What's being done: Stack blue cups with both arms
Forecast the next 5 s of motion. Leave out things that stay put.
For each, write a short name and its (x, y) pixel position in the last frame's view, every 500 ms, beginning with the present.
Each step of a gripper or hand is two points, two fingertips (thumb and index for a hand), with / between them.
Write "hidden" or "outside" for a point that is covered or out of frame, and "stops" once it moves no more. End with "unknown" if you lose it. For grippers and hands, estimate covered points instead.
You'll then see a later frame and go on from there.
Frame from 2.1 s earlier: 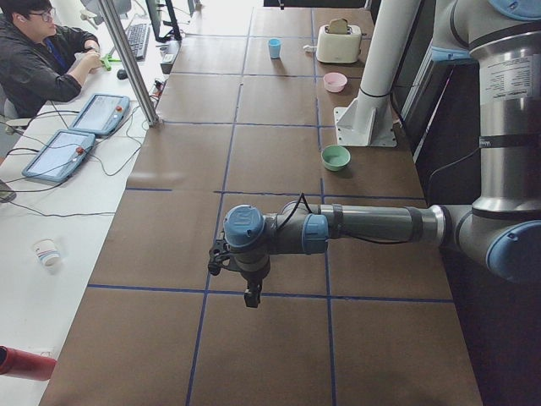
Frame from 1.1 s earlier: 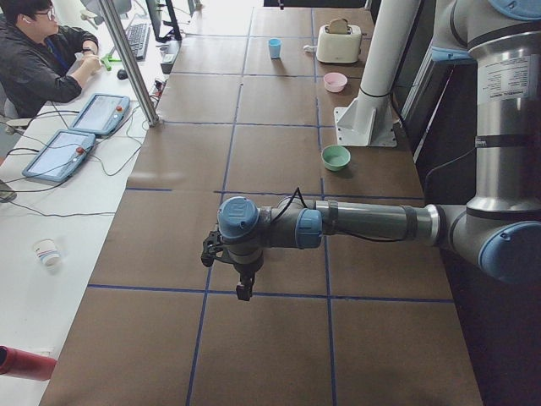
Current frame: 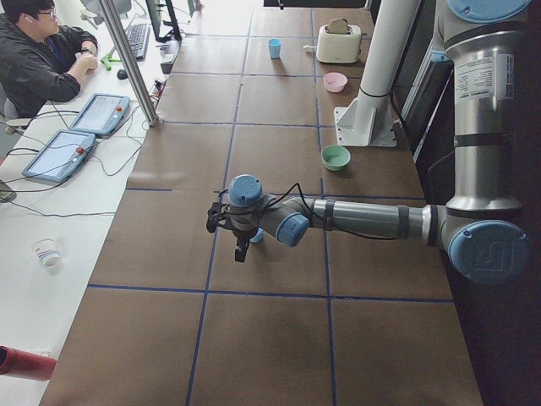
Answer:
light blue cup: (254, 230) (254, 230) (254, 230) (254, 227) (254, 221) (245, 185) (249, 141) (255, 121) (258, 119) stops
robot's left gripper: (242, 260)/(248, 234) (250, 250)/(253, 227) (257, 251)/(260, 228) (258, 244)/(258, 232) (256, 234)/(256, 233) (246, 201)/(246, 200) (255, 142)/(255, 141) (260, 117)/(260, 117) (264, 122)/(263, 120) (262, 125)/(259, 111) (246, 140)/(249, 124)

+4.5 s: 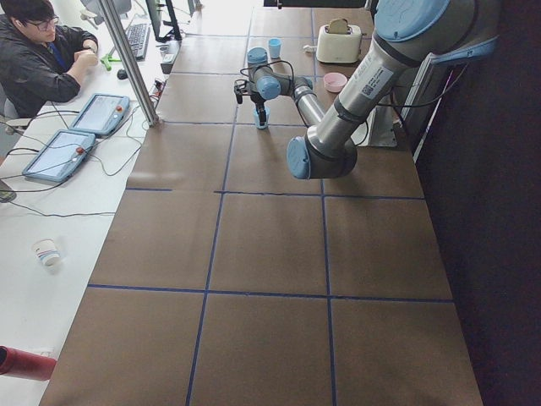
light blue cup: (275, 48) (275, 48) (275, 48) (275, 48) (275, 48) (275, 48) (275, 48) (274, 48) (270, 52) (262, 60) (260, 77)
hand on the right: (86, 47)/(90, 52) (85, 47)/(87, 52) (84, 47)/(85, 52) (83, 47)/(83, 52) (82, 47)/(81, 52) (81, 47)/(79, 51) (79, 46)/(77, 49) (79, 46)/(77, 49) (78, 46)/(77, 49) (78, 46)/(76, 50) (76, 52)/(73, 56)
robot's left gripper: (263, 125)/(259, 112) (248, 137)/(250, 121) (229, 197)/(238, 177) (249, 273)/(258, 245) (271, 294)/(276, 262) (271, 294)/(276, 262) (271, 294)/(276, 262) (271, 294)/(276, 262) (271, 293)/(276, 262) (271, 293)/(276, 262) (270, 290)/(274, 258)
robot's right gripper: (280, 11)/(277, 4) (276, 10)/(274, 3) (273, 10)/(271, 4) (268, 15)/(268, 9) (266, 28)/(267, 22) (268, 39)/(268, 33) (272, 47)/(272, 40) (273, 47)/(273, 43) (271, 44)/(271, 44) (260, 44)/(260, 43) (260, 72)/(260, 71)

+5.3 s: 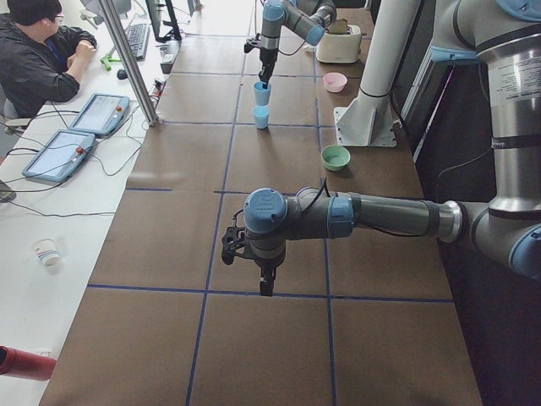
light blue cup: (262, 93) (262, 101) (261, 109) stops
hand on the left: (88, 42)/(95, 47) (79, 39)/(83, 42) (70, 36)/(70, 36) (66, 35)/(64, 33) (67, 36)/(64, 34) (66, 35)/(64, 33) (66, 32)/(65, 29) (65, 25)/(72, 22) (65, 29)/(74, 27) (64, 37)/(74, 34) (65, 34)/(74, 29)
hand on the right: (74, 58)/(69, 63) (77, 56)/(73, 62) (80, 55)/(77, 61) (82, 54)/(80, 60) (82, 53)/(81, 59) (82, 53)/(81, 59) (80, 48)/(79, 53) (73, 27)/(68, 25) (67, 26)/(62, 23) (62, 31)/(58, 27) (64, 27)/(60, 22)
robot's right gripper: (263, 86)/(263, 86) (264, 95)/(264, 94) (262, 98)/(262, 97) (261, 100)/(264, 96) (247, 77)/(251, 67) (250, 33)/(248, 26) (275, 11)/(272, 5) (282, 8)/(279, 3) stops

